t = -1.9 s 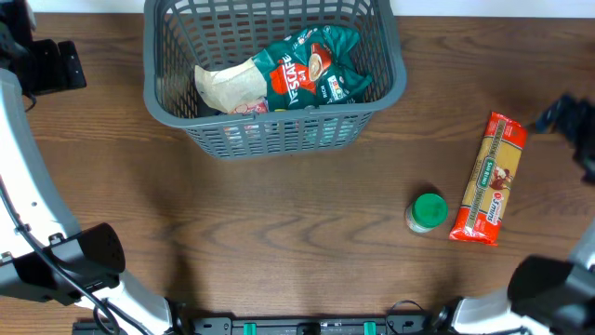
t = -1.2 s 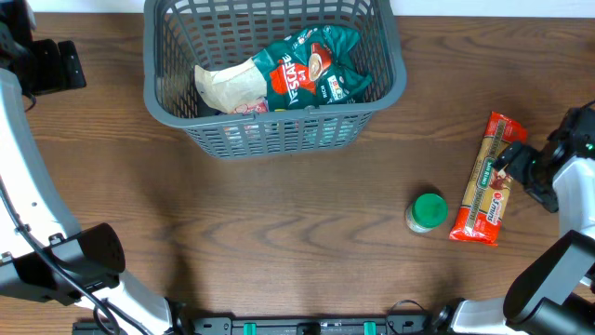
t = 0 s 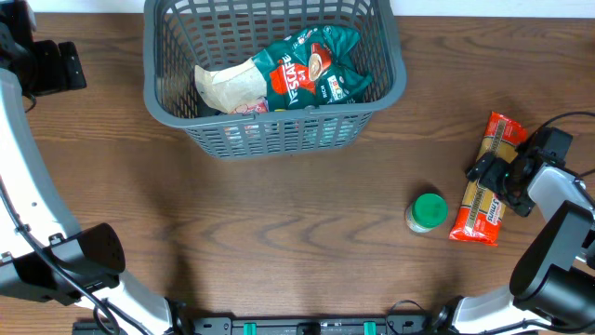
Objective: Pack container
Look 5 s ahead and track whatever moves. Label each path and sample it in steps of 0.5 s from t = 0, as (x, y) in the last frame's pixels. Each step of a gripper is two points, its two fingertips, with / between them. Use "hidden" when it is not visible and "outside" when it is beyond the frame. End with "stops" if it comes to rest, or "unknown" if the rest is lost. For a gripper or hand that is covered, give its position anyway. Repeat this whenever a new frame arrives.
red and yellow spaghetti packet: (489, 179) (492, 179) (482, 168) (399, 111) (316, 54) (268, 56) (262, 85) (260, 97) stops
robot's right gripper: (476, 174)/(511, 199) (490, 183)/(500, 191) (485, 169)/(486, 169) (477, 17)/(477, 17) outside (259, 66)/(259, 66) (256, 97)/(263, 51) outside (502, 45)/(555, 69) (457, 145)/(508, 168) (424, 184)/(468, 202)

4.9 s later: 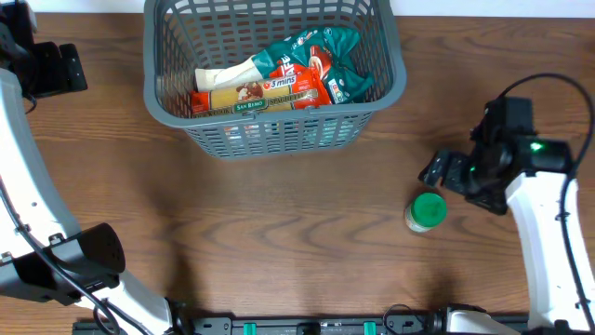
small jar with green lid: (426, 212) (426, 212) (426, 212) (426, 212) (426, 213) (426, 215) (428, 212) (431, 205) hidden hidden (349, 12)
robot's right gripper: (430, 179)/(475, 198) (417, 193)/(458, 211) (414, 202)/(453, 222) (408, 204)/(447, 223) (407, 212)/(446, 231) (410, 214)/(450, 233) (418, 217)/(445, 230) (419, 213)/(443, 225) (444, 124)/(474, 133) (437, 29)/(470, 27) (350, 20)/(380, 1)

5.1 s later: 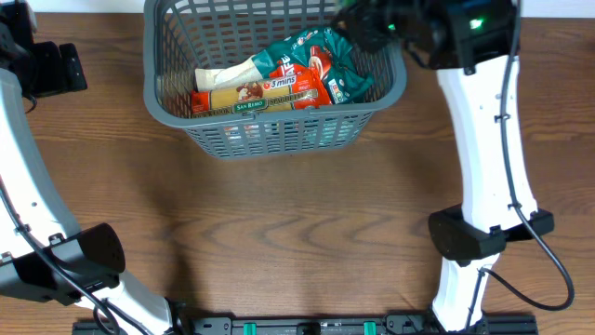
small jar with green lid: (349, 12) (251, 43) (231, 53) (210, 63) stops
robot's left gripper: (10, 87)/(73, 77) (11, 89)/(74, 78) (11, 89)/(74, 79) (11, 89)/(74, 79) (11, 86)/(75, 76) (112, 60)/(170, 70) (126, 72)/(189, 90) (137, 134)/(195, 149) (159, 175)/(211, 190) stops
robot's right gripper: (335, 21)/outside (247, 64)/(260, 37) (239, 73)/(253, 50) (246, 78)/(270, 43) (293, 40)/(330, 10) (494, 24)/(550, 33) (484, 77)/(539, 88) (438, 151)/(488, 158) (405, 196)/(451, 199) (405, 197)/(451, 200) (412, 193)/(460, 197)

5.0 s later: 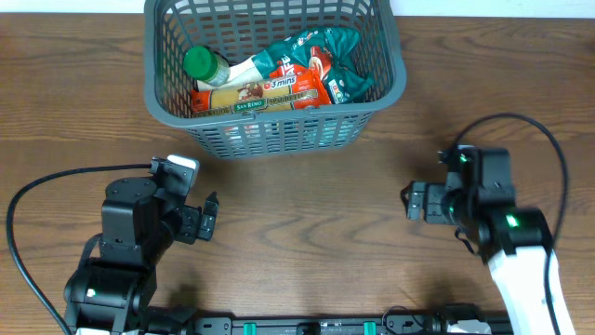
robot's left gripper: (162, 175)/(213, 191) (162, 176)/(213, 191) (162, 176)/(213, 192) (162, 176)/(213, 192) (162, 176)/(213, 192) (159, 196)/(210, 211) (160, 192)/(211, 201) (145, 187)/(198, 187) stops
robot's right gripper: (412, 193)/(460, 197) (422, 222)/(471, 225) (413, 185)/(464, 180) (409, 189)/(459, 184) stops

